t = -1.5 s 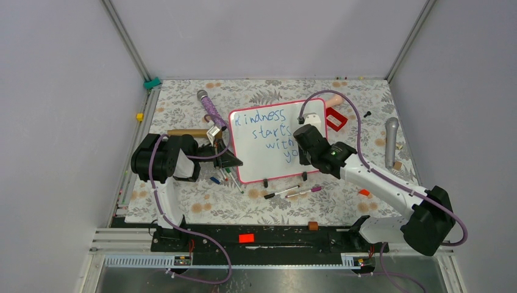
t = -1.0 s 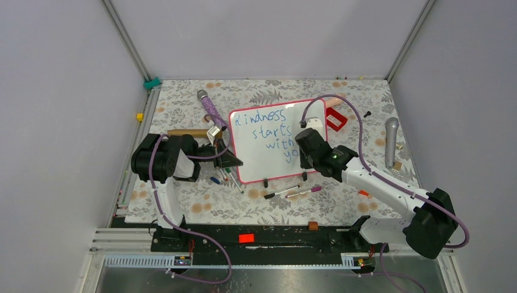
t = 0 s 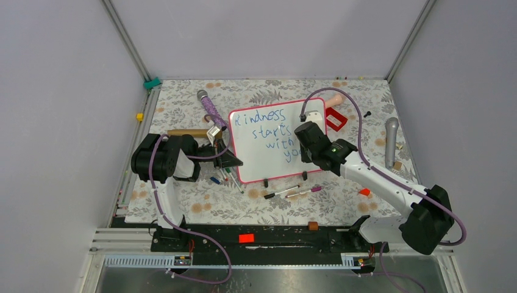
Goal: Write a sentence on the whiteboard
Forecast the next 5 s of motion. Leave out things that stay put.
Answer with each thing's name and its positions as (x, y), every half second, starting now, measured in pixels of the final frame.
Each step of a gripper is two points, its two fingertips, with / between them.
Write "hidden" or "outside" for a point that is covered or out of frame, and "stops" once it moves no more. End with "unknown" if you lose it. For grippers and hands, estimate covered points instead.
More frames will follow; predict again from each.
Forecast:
robot's left gripper: (243, 162)/(243, 162) (243, 162)/(243, 162) (243, 162)/(243, 162) (243, 162)/(243, 162) (243, 161)/(243, 164) (243, 161)/(242, 170) (227, 145)/(231, 152) (198, 130)/(213, 126) (170, 172)/(193, 165) (184, 189)/(203, 176) (194, 187)/(212, 173)
robot's right gripper: (307, 152)/(308, 151) (308, 157)/(310, 157) (313, 158)/(315, 158) (313, 158)/(314, 158) (319, 154)/(321, 154) (319, 154)/(321, 154) (316, 145)/(317, 144) (316, 140)/(318, 139) stops

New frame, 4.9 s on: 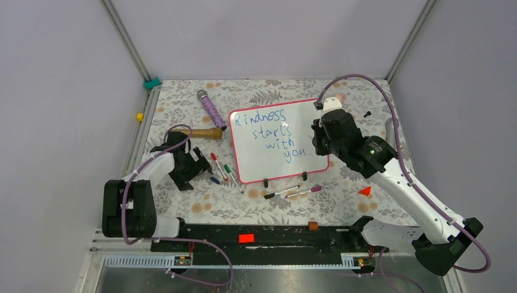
white marker with blue ink: hidden hidden hidden hidden hidden hidden (307, 140) (298, 138) (274, 134) (253, 134) (250, 135)
blue marker cap: (215, 180) (217, 181) (217, 181) (217, 181) (216, 182) (215, 184) (210, 181) (211, 168) (216, 146) (221, 124) (229, 122)
robot's left gripper: (193, 188)/(211, 174) (210, 179)/(211, 178) (211, 178)/(211, 178) (211, 179)/(213, 178) (207, 188)/(218, 178) (213, 187)/(213, 187) (208, 183)/(210, 183) (208, 167)/(209, 167) (210, 138)/(211, 137) (221, 123)/(221, 121) (231, 119)/(231, 118)
robot's right gripper: (315, 141)/(316, 140) (316, 141)/(317, 140) (316, 142)/(318, 141) (315, 142)/(317, 142) (315, 143)/(316, 143) (312, 144)/(314, 144) (307, 141)/(308, 140) (299, 139)/(301, 139) (274, 136)/(275, 135) (253, 134)/(254, 133) (250, 135)/(251, 134)

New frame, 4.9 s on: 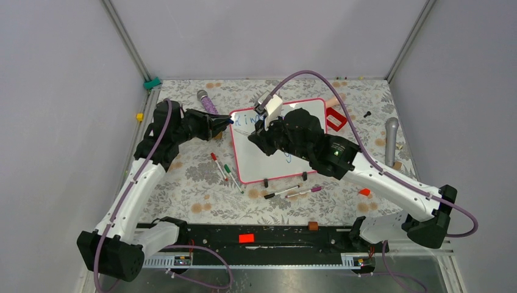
robot's left gripper: (230, 120)/(230, 118) (232, 120)/(231, 118) (234, 123)/(234, 121) (234, 125)/(234, 123) (235, 125)/(235, 123) (235, 126)/(235, 124) (235, 124)/(235, 122) (237, 126)/(237, 124) (246, 114)/(245, 113) (240, 115)/(240, 113) (231, 137)/(231, 113)
robot's right gripper: (250, 136)/(251, 134) (251, 133)/(253, 132) (251, 133)/(253, 132) (253, 132)/(254, 131) (253, 133)/(254, 131) (251, 134)/(253, 132) (251, 134)/(252, 133) (250, 134)/(251, 133) (250, 120)/(251, 119) (245, 119)/(246, 118) (276, 130)/(277, 129)

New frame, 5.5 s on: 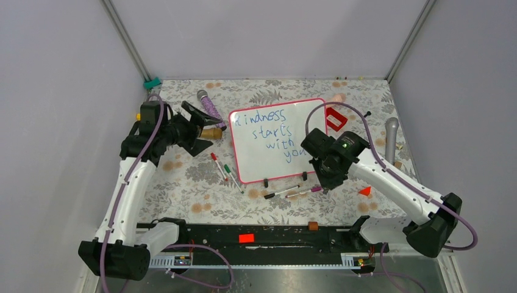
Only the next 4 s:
white marker with blue ink: (325, 184) (322, 193) (314, 191) (305, 189) (298, 193) stops
blue marker cap: (325, 191) (319, 197) (303, 191) (293, 185) (286, 185) stops
robot's left gripper: (212, 142)/(220, 121) (196, 145)/(210, 127) (188, 151)/(206, 135) (186, 152)/(206, 139) (191, 155)/(211, 144) (179, 152)/(198, 141) (176, 151)/(198, 146) (178, 143)/(198, 140) (177, 139)/(199, 137)
robot's right gripper: (327, 189)/(329, 188) (323, 197)/(325, 197) (319, 190)/(320, 189) (299, 180)/(300, 180) (304, 168)/(320, 171) (339, 157)/(357, 162) (346, 146)/(368, 153) (335, 142)/(357, 144) (336, 141)/(358, 143)

